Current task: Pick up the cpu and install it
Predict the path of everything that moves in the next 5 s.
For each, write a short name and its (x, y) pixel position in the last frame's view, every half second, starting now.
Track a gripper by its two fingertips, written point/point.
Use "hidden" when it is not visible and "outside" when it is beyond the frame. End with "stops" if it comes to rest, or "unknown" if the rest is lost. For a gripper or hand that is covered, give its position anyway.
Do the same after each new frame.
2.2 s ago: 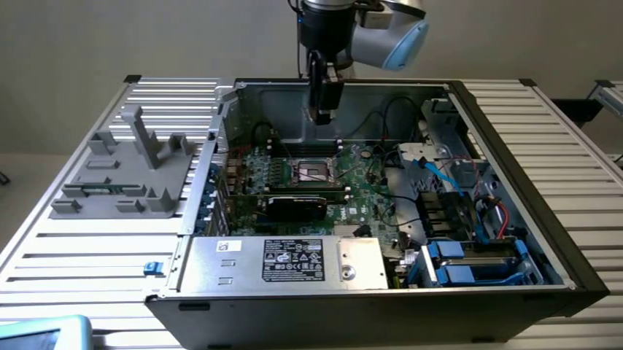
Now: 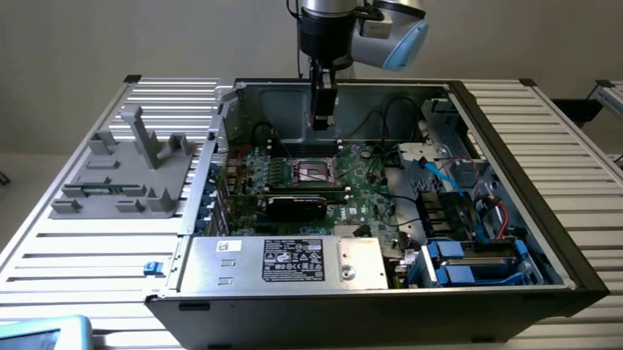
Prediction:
square silver CPU: (320, 122) (320, 123) (320, 125) (320, 127) (320, 132) (320, 135) (318, 139) (317, 142) (317, 145) (316, 147) (315, 150)
gripper: (320, 128)/(317, 112) (320, 130)/(317, 114) (319, 132)/(317, 116) (319, 134)/(317, 117) (320, 139)/(317, 122) (320, 141)/(317, 125) (319, 146)/(316, 129) (316, 150)/(314, 133) (315, 151)/(313, 134) (315, 153)/(313, 136) (316, 156)/(314, 139)

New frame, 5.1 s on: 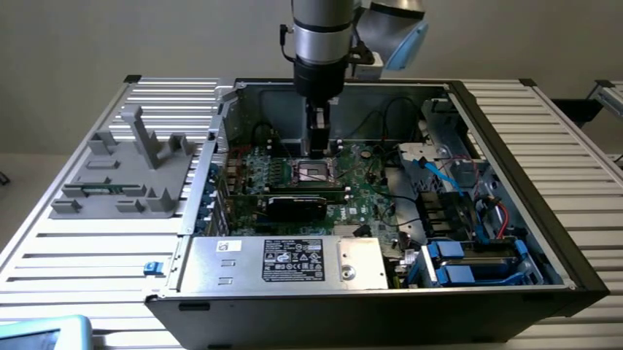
square silver CPU: (315, 151) (314, 154) (312, 157) (312, 158) (311, 160) (311, 163) (311, 164) stops
gripper: (316, 157)/(314, 140) (314, 160)/(312, 142) (313, 162)/(311, 144) (311, 164)/(310, 146) (311, 166)/(310, 148) (312, 167)/(310, 150) (312, 168)/(310, 151) (311, 170)/(310, 153) stops

